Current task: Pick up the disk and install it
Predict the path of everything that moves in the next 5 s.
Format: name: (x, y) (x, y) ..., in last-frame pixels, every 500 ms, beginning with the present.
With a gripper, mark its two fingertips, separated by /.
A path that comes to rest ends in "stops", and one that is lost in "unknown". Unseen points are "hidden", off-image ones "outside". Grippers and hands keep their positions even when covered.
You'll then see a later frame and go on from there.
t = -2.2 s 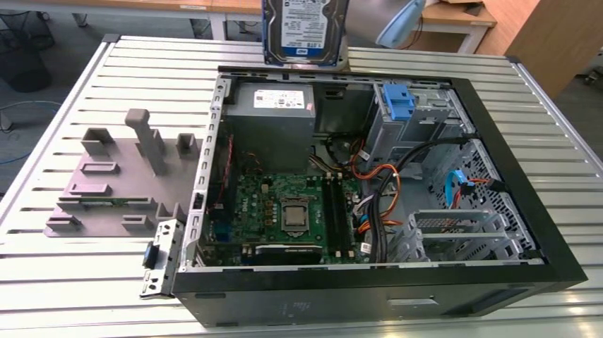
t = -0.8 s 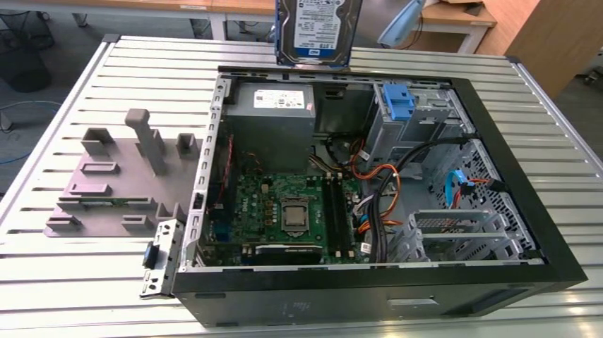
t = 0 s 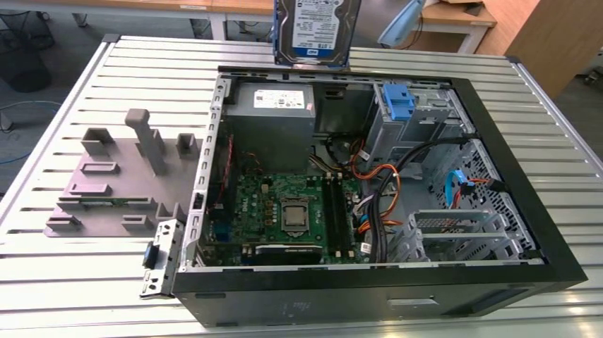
hard disk in blue caddy: (317, 13) (321, 14) (327, 16) (332, 19) (335, 23) (337, 27) (340, 32) (342, 37) (345, 43) (346, 48) (348, 54)
gripper: outside outside outside outside outside outside outside outside/(351, 1) outside/(353, 7) (352, 1)/(355, 13) (354, 6)/(357, 19)

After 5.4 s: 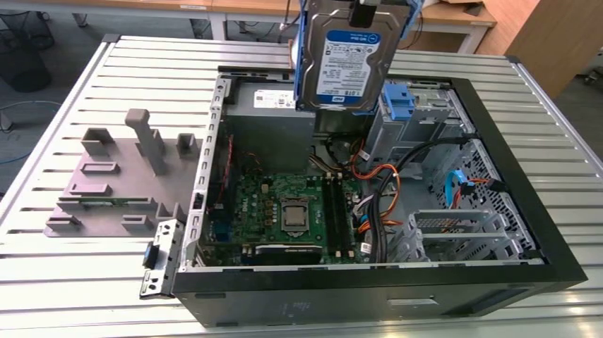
hard disk in blue caddy: (350, 58) (352, 63) (355, 70) (357, 76) (360, 86) (362, 96) (365, 106) (367, 115) (371, 129) (375, 141) (379, 153)
gripper: (356, 11)/(359, 24) (358, 17)/(361, 30) (360, 24)/(364, 38) (363, 32)/(366, 46) (365, 41)/(369, 57) (368, 51)/(372, 67) (371, 61)/(376, 79) (375, 73)/(380, 92) (379, 86)/(384, 106) (383, 99)/(388, 121) (387, 112)/(393, 136)

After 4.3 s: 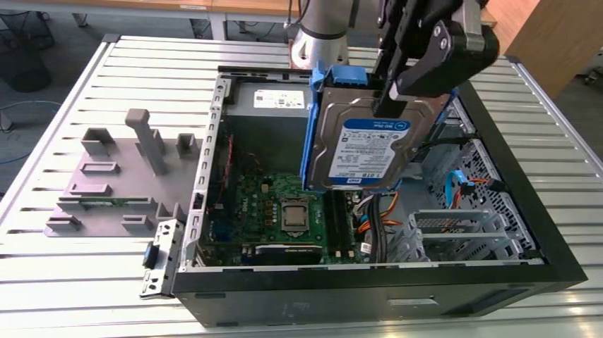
hard disk in blue caddy: (373, 135) (377, 148) (382, 161) (391, 164) (399, 167) (408, 170) (416, 173) (431, 173) (447, 173) (463, 174) (478, 175)
gripper: (381, 94)/(386, 115) (385, 107)/(391, 130) (389, 119)/(395, 143) (391, 126)/(397, 151) (400, 127)/(407, 152) (417, 128)/(425, 153) (435, 129)/(444, 154) (452, 130)/(462, 154) (469, 130)/(480, 155) (486, 131)/(497, 155) (501, 132)/(514, 156)

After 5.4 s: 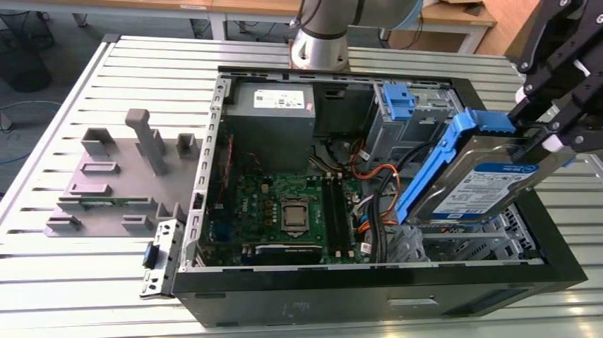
hard disk in blue caddy: (487, 175) (498, 175) (507, 176) (512, 176) (516, 176) (519, 177) (516, 180) (513, 183) (510, 185) stops
gripper: (512, 132)/(525, 156) (525, 133)/(539, 157) (535, 134)/(550, 158) (537, 134)/(551, 158) (540, 135)/(555, 158) (545, 136)/(560, 160) (541, 141)/(556, 164) (538, 145)/(552, 168) (536, 146)/(549, 169) stops

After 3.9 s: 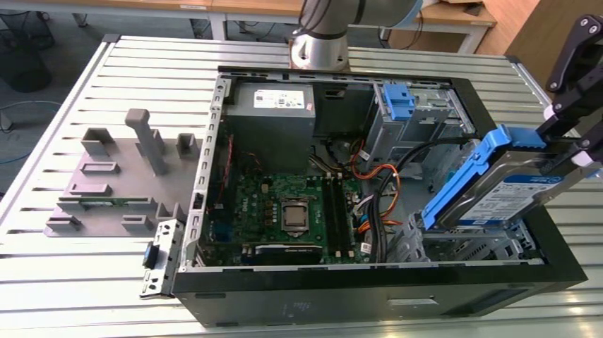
hard disk in blue caddy: (511, 185) (509, 184) (508, 183) (507, 183) (506, 182) (505, 182) (504, 183) (503, 183) (500, 185) (496, 187) (493, 190)
gripper: (536, 146)/(550, 169) (534, 145)/(548, 168) (534, 145)/(547, 167) (532, 144)/(546, 166) (532, 144)/(545, 167) (531, 142)/(544, 165) (529, 144)/(542, 167) (528, 145)/(541, 167) (528, 146)/(540, 168) (524, 150)/(536, 172) (519, 155)/(531, 177)

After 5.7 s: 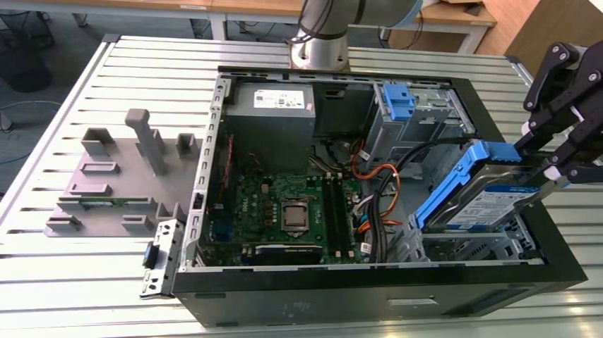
hard disk in blue caddy: (489, 192) (487, 194) (485, 197) (480, 200) (476, 204) (473, 207) (469, 210) (466, 212) (464, 214) stops
gripper: (516, 158)/(527, 180) (515, 159)/(526, 180) (511, 163)/(522, 185) (506, 169)/(516, 190) (501, 174)/(510, 195) (496, 179)/(505, 200) (492, 183)/(501, 204) (491, 184)/(500, 205) (488, 188)/(496, 208) (485, 191)/(493, 212) (482, 194)/(490, 214)

